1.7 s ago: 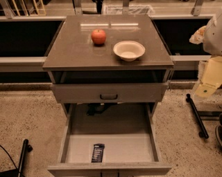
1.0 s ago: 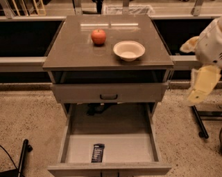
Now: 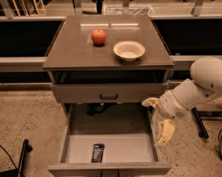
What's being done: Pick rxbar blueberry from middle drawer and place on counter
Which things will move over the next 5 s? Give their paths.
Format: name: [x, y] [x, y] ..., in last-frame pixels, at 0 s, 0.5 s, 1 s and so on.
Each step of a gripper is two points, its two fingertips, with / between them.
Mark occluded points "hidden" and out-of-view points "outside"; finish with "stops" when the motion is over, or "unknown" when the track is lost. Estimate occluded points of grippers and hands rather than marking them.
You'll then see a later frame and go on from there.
robot gripper with yellow fingers: [142, 104]/[156, 146] [136, 101]/[149, 142] [129, 100]/[139, 139] [124, 101]/[131, 138] [123, 102]/[131, 139] [114, 109]/[126, 143] [106, 116]/[121, 147] [101, 122]/[118, 151] [100, 126]/[116, 155] [98, 129]/[113, 158] [96, 131]/[110, 160]

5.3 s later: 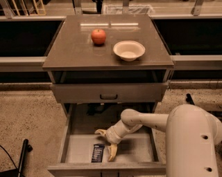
blue snack bar: [98, 154] [98, 154] [97, 154] [96, 153] [96, 151] [96, 148] [96, 140] [87, 134] [72, 116] [65, 90] [61, 84]
robot gripper with yellow fingers: [95, 132]/[109, 161] [91, 138]/[106, 163] [90, 142]/[102, 162] [90, 146]/[97, 159] [91, 146]/[96, 156] [93, 142]/[97, 153] [93, 134]/[98, 147] [84, 127]/[87, 141] [69, 109]/[69, 124] [62, 82]/[60, 97] [58, 75]/[56, 90]

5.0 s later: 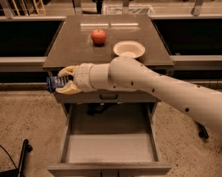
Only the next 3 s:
blue snack bar: [61, 84] [67, 66] [71, 51] [72, 45] [73, 49] [73, 53] [73, 53]
robot gripper with yellow fingers: [58, 75]/[56, 90] [64, 58]/[61, 72] [70, 44]/[67, 55] [72, 37]/[67, 47] [71, 38]/[65, 48] [78, 29]/[62, 53] [78, 18]/[62, 48]

